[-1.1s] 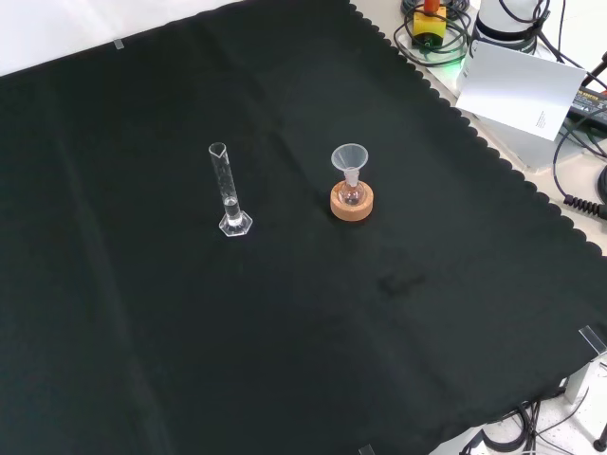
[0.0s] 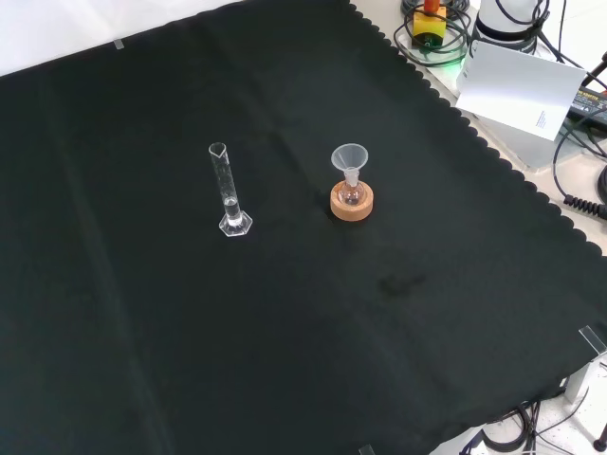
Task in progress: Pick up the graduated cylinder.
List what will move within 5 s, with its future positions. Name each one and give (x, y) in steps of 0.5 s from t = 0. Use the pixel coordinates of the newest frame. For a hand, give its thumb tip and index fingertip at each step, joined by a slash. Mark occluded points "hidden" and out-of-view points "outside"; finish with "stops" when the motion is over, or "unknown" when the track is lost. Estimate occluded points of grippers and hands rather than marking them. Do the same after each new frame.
five-fingered robot hand: outside outside (261, 47)/(190, 28) (256, 68)/(186, 53) (252, 112)/(183, 105) (252, 140)/(185, 139) (252, 151)/(189, 156) (252, 163)/(193, 173) (254, 170)/(195, 181) (255, 177)/(197, 190) (256, 183)/(200, 199)

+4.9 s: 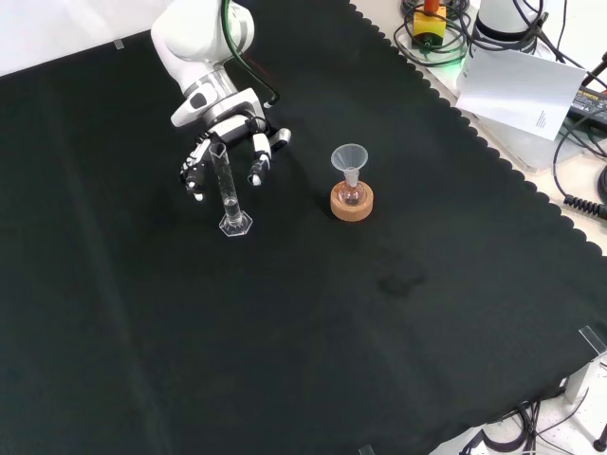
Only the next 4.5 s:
glass graduated cylinder: (228, 191) (228, 191) (228, 191) (228, 191) (228, 191) (228, 191) (228, 191) (231, 179) (234, 167) (237, 155)
five-fingered robot hand: (256, 182)/(199, 197) (253, 189)/(203, 205) (250, 190)/(204, 206) (248, 191)/(206, 206) (247, 191)/(209, 207) (246, 192)/(211, 208) (242, 194)/(215, 209) (244, 185)/(220, 197) (246, 176)/(225, 185) (249, 167)/(230, 173)

